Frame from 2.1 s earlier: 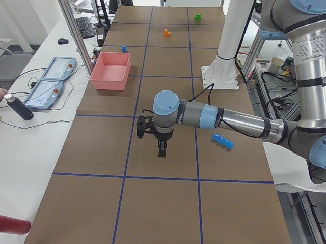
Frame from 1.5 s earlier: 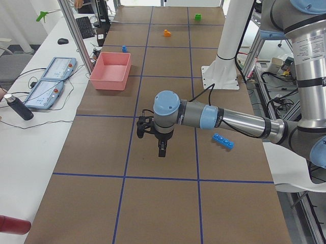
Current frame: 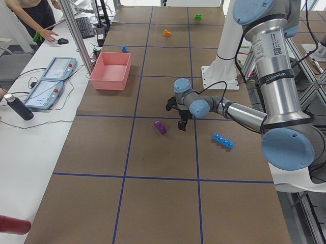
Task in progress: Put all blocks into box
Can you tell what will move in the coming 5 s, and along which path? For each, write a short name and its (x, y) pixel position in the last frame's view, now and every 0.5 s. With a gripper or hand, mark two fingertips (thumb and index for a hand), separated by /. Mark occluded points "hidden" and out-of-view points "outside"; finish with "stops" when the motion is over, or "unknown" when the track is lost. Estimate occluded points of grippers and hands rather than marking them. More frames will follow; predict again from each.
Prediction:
long blue block: (223, 141) (223, 141) (223, 141) (222, 136) (219, 127) (196, 107) (169, 87) (150, 78) (132, 70) (119, 67) (109, 69)
hand on the left: (54, 34)/(58, 36) (58, 35)/(63, 38) (61, 37)/(67, 40) stops
hand on the right: (57, 8)/(61, 9) (59, 12)/(62, 13) (60, 17)/(64, 17) (61, 20)/(65, 19) (61, 20)/(65, 19) (68, 17)/(72, 16) (75, 14)/(80, 14) (78, 17)/(83, 16) (81, 19)/(86, 18) stops
robot's left gripper: (185, 131)/(191, 120) (210, 137)/(217, 127) (218, 144)/(225, 135) (220, 145)/(225, 138) (219, 131)/(221, 127) (197, 109)/(198, 105) (168, 88)/(169, 84) (146, 75)/(147, 72) (131, 70)/(132, 66) (115, 69)/(116, 65) (105, 70)/(106, 66)
robot's right gripper: (166, 6)/(164, 3) (166, 9)/(165, 6) (166, 9)/(165, 6) (167, 9)/(165, 7) (166, 10)/(165, 7) (166, 15)/(165, 11) (165, 24)/(163, 21) (166, 31)/(164, 28) (167, 34)/(165, 30) (166, 34)/(165, 32) (165, 34)/(164, 32)

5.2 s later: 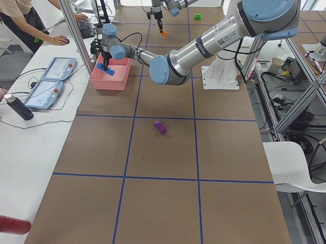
long blue block: (105, 69) (106, 72) (107, 76) stops
purple block: (160, 128) (160, 128) (160, 128) (160, 128) (160, 128) (160, 128) (160, 128) (160, 127) (161, 127) (161, 125) (154, 106)
orange block: (164, 33) (141, 37) (119, 40) (110, 47) (115, 58) (119, 68) (120, 72) stops
hand on the right: (81, 20)/(88, 19) (80, 21)/(86, 20) (79, 22)/(84, 21) (79, 23)/(84, 22) (80, 26)/(85, 25) (80, 28)/(86, 27) (69, 23)/(74, 23) (62, 19)/(66, 20) stops
robot's left gripper: (106, 70)/(106, 66) (108, 67)/(109, 57) (116, 71)/(118, 61) (121, 84)/(124, 73) (133, 101)/(140, 91) (149, 119)/(160, 112) (155, 124)/(166, 118) (155, 128)/(167, 122) (156, 130)/(167, 124) (160, 128)/(165, 126) (153, 110)/(156, 107)
robot's right gripper: (162, 33)/(161, 32) (140, 32)/(140, 30) (113, 35)/(115, 33) (107, 47)/(109, 46) (110, 55)/(114, 52) (107, 42)/(113, 39) (114, 23)/(119, 22) (120, 19)/(124, 18) (129, 16)/(133, 16) (144, 17)/(146, 16) (167, 17)/(167, 14)

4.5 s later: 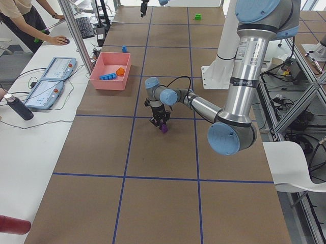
purple block: (162, 127) (154, 107) (146, 89) (137, 71) (131, 63) (127, 59) (122, 57) (119, 65) (115, 73) (113, 79) (113, 79)
green block: (198, 17) (198, 17) (198, 17) (198, 17) (197, 17) (197, 17) (194, 18) (174, 16) (154, 14) (137, 19) (124, 37)
hand on the left: (63, 38)/(69, 41) (63, 38)/(69, 41) (61, 35)/(66, 38) (59, 33)/(63, 36) (55, 28)/(59, 30) (50, 21)/(54, 22) (46, 15)/(50, 15) outside outside outside outside
hand on the right: (61, 19)/(65, 19) (60, 21)/(64, 20) (60, 21)/(64, 20) (60, 21)/(64, 20) (57, 18)/(62, 17) (54, 12)/(57, 13) (51, 8)/(54, 10) outside outside outside outside
robot's left gripper: (161, 129)/(165, 126) (153, 111)/(157, 109) (145, 85)/(147, 82) (137, 71)/(139, 67) (133, 65)/(135, 62) (130, 62)/(132, 58) (123, 59)/(124, 56) (112, 65)/(113, 62) (109, 72)/(111, 65) (111, 69)/(114, 60) (121, 78)/(124, 67)
robot's right gripper: (143, 17)/(145, 16) (166, 17)/(166, 14) (186, 15)/(186, 11) (195, 16)/(196, 12) (197, 17)/(198, 14) (197, 18)/(198, 15) (195, 19)/(195, 18) (185, 18)/(186, 17) (159, 15)/(160, 14) (130, 16)/(132, 15) (116, 35)/(118, 34)

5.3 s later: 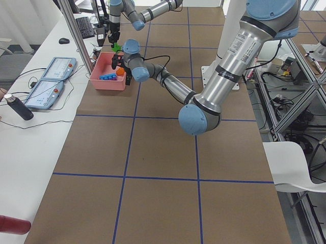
orange block: (120, 72) (120, 74) (120, 76) (120, 78) (120, 78) (120, 78) (120, 78) (120, 78) (120, 78) hidden hidden
green block: (116, 48) (114, 53) (112, 59) (110, 64) stops
small blue block: hidden hidden hidden (124, 49) (124, 49) (124, 49) (123, 49) (119, 49) (116, 50) (121, 57) (123, 64)
robot's left gripper: (128, 84)/(130, 72) (133, 90)/(135, 78) (136, 92)/(138, 79) (137, 91)/(139, 79) (137, 91)/(139, 78) (137, 90)/(139, 78) (137, 92)/(139, 80) (137, 93)/(139, 81) (136, 96)/(138, 84) (130, 109)/(136, 97) (140, 118)/(145, 106)
robot's right gripper: (113, 47)/(116, 45) (110, 54)/(114, 51) (110, 43)/(115, 40) (119, 45)/(122, 40) (123, 50)/(125, 44) (125, 52)/(126, 47) (124, 51)/(125, 49) (114, 42)/(116, 40) (116, 54)/(118, 52) (122, 58)/(126, 53) (133, 41)/(137, 36)

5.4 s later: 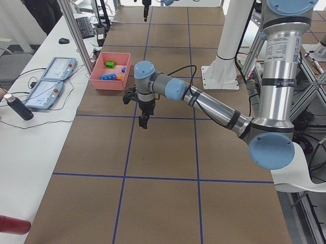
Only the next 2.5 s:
robot's left gripper: (145, 127)/(151, 115) (152, 144)/(156, 128) (154, 148)/(157, 132) stops
robot's right gripper: (146, 22)/(147, 17) (157, 7)/(157, 2) (165, 3)/outside stops

